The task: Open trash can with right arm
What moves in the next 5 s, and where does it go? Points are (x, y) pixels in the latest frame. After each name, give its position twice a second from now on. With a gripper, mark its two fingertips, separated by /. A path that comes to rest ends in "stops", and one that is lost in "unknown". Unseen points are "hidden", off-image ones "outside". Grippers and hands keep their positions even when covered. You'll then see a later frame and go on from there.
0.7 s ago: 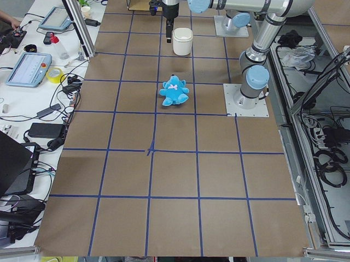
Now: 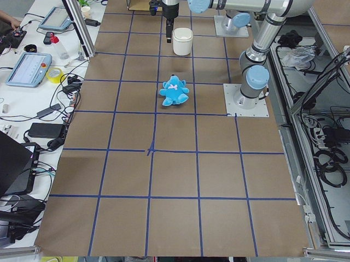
right gripper: outside outside outside outside outside outside outside (182, 29)/(182, 28) (182, 30)/(182, 29) (182, 25)/(182, 24) (181, 17)/(181, 16)

